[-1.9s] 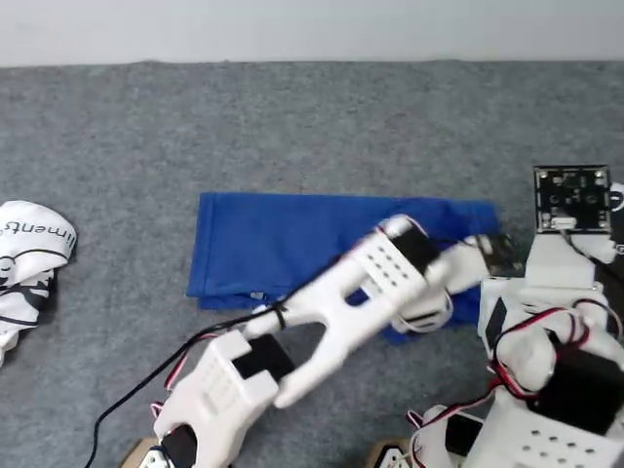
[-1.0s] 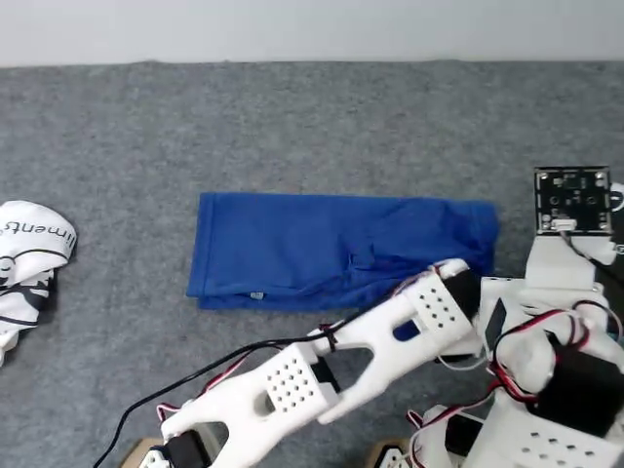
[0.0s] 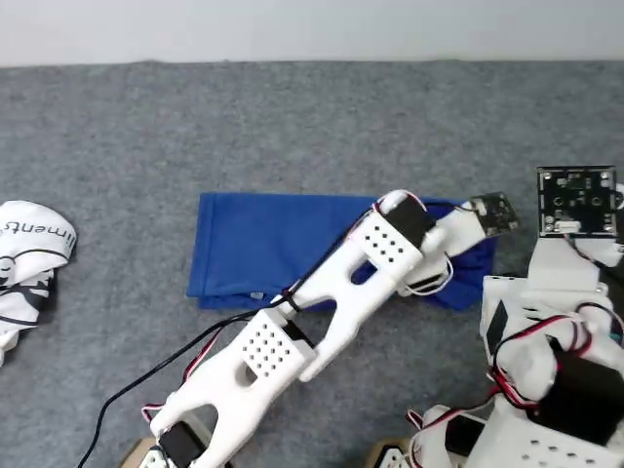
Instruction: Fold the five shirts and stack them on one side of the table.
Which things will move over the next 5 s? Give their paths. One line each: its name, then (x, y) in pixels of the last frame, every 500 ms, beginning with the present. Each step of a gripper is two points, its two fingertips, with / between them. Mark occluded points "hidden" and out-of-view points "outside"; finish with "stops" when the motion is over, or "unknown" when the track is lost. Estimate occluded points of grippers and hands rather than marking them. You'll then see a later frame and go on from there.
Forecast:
blue shirt: (343, 252) (345, 254) (347, 255) (347, 255) (347, 255) (347, 255) (347, 255) (347, 255) (350, 260) (360, 272) (361, 273)
left gripper: (418, 274)/(414, 266) (405, 250)/(391, 227) (362, 218)/(347, 203) (239, 202)/(225, 194) (138, 211)/(125, 208) (116, 217)/(103, 214) stops
right gripper: (508, 290)/(525, 291) (503, 292)/(520, 292) (484, 298)/(500, 299) (446, 306)/(460, 302) (410, 313)/(425, 305) (394, 317)/(411, 306) (391, 316)/(410, 305) (398, 314)/(411, 305) (410, 334)/(419, 327) (434, 342)/(443, 336) (427, 303)/(438, 294)

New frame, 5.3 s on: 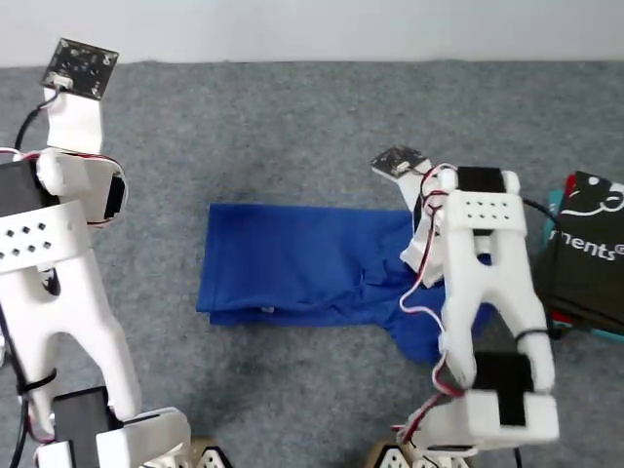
left gripper: (117, 219)/(104, 216) (117, 219)/(104, 216) (117, 219)/(104, 216) (117, 219)/(104, 216) (117, 219)/(104, 216) (117, 219)/(104, 216) (115, 219)/(102, 216) (116, 219)/(104, 216) (176, 222)/(162, 216) (263, 245)/(251, 237) (367, 303)/(355, 288)
right gripper: (422, 279)/(436, 269) (442, 324)/(453, 316) (454, 299)/(465, 292) (454, 284)/(465, 277) (467, 272)/(478, 265) (465, 278)/(476, 272) (405, 283)/(415, 276) (396, 297)/(407, 290) (426, 278)/(440, 270) (457, 260)/(475, 254) (475, 260)/(494, 255)

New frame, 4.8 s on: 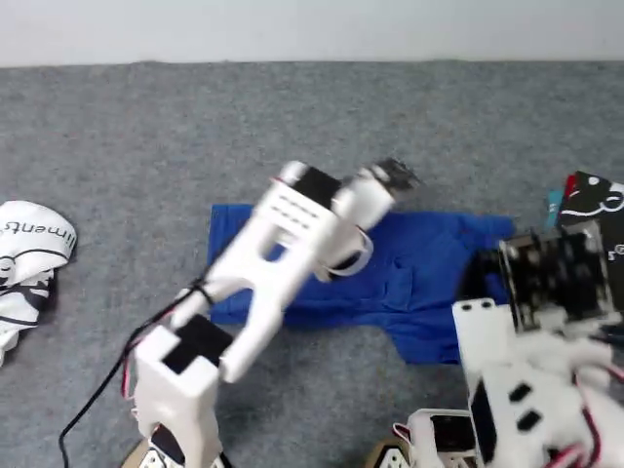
left gripper: (329, 277)/(318, 267) (424, 342)/(410, 320) (441, 345)/(432, 330) (458, 348)/(453, 339) (449, 300)/(444, 292) (413, 252)/(400, 233) (426, 272)/(410, 248) (452, 329)/(440, 302) (461, 348)/(449, 321) (455, 365)/(445, 343) (447, 351)/(440, 336)
right gripper: (471, 258)/(490, 254) (481, 261)/(500, 258) (481, 261)/(500, 258) (481, 261)/(500, 258) (477, 262)/(495, 259) (465, 270)/(484, 266) (467, 271)/(485, 267) (472, 273)/(491, 269) (468, 272)/(487, 268) (478, 244)/(497, 241) (486, 225)/(504, 223)

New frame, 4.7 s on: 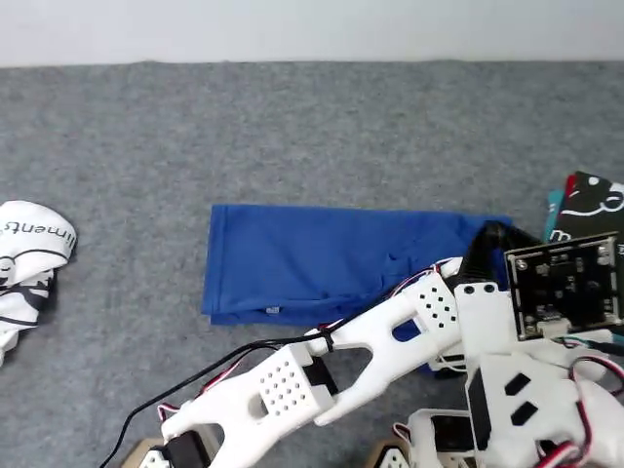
blue shirt: (366, 274) (362, 270) (358, 264) (354, 260) stops
left gripper: (448, 371)/(439, 352) (447, 337)/(441, 325) (433, 292)/(428, 284) (403, 248)/(396, 239) (396, 239)/(385, 226) (439, 264)/(426, 246) (430, 280)/(419, 263) (420, 241)/(410, 227) (419, 237)/(407, 223) (418, 245)/(406, 229) (401, 236)/(388, 221)
right gripper: (486, 225)/(504, 223) (486, 224)/(504, 223) (482, 225)/(501, 224) (478, 228)/(496, 226) (478, 228)/(496, 226) (478, 228)/(496, 226) (475, 230)/(493, 227) (474, 230)/(492, 227) (472, 232)/(491, 229) (470, 234)/(488, 231) (461, 240)/(480, 237)

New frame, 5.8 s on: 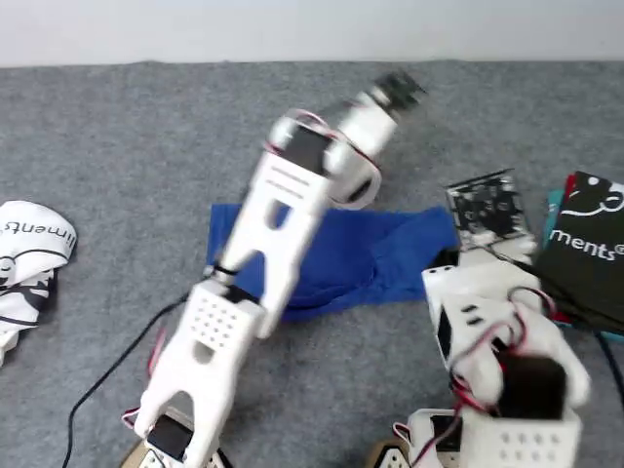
blue shirt: (354, 259) (354, 259) (354, 259) (356, 263) (355, 265) (351, 267) (351, 267) (351, 267) (344, 267) (311, 265) (277, 263)
left gripper: (354, 203)/(340, 191) (243, 178)/(229, 172) (171, 197)/(156, 191) (171, 204)/(157, 198) (153, 213)/(138, 208) (151, 238)/(133, 233) (187, 259)/(154, 255) (223, 268)/(182, 261) (229, 263)/(189, 254) (192, 261)/(166, 254) (155, 259)/(142, 255)
right gripper: (441, 254)/(458, 250) (417, 265)/(433, 260) (449, 273)/(464, 269) (453, 276)/(467, 272) (410, 288)/(423, 281) (387, 290)/(400, 283) (413, 270)/(426, 264) (478, 275)/(493, 272) (505, 283)/(519, 281) (513, 285)/(528, 283) (522, 287)/(537, 285)

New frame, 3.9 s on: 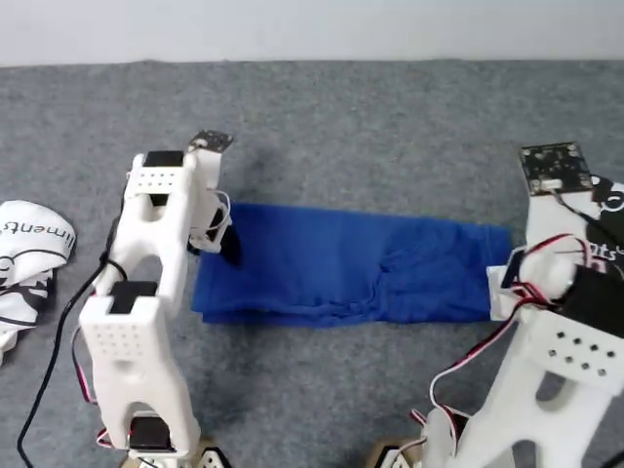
blue shirt: (351, 267) (317, 265) (284, 263) (274, 262) (319, 258) (339, 257) (341, 266) stops
left gripper: (236, 263)/(194, 254) (199, 261)/(170, 254) (162, 260)/(147, 255) (176, 243)/(168, 240) (293, 255)/(286, 251) (373, 255)/(363, 246) (394, 243)/(376, 227) (381, 277)/(364, 262) (349, 306)/(335, 296) (264, 272)/(250, 264) (179, 238)/(165, 232)
right gripper: (503, 283)/(518, 281) (512, 285)/(526, 283) (520, 287)/(535, 285) (526, 288)/(540, 286) (526, 288)/(540, 286) (524, 288)/(539, 286) (524, 289)/(539, 287) (519, 299)/(533, 297) (505, 304)/(519, 301) (463, 277)/(478, 273) (422, 250)/(437, 244)

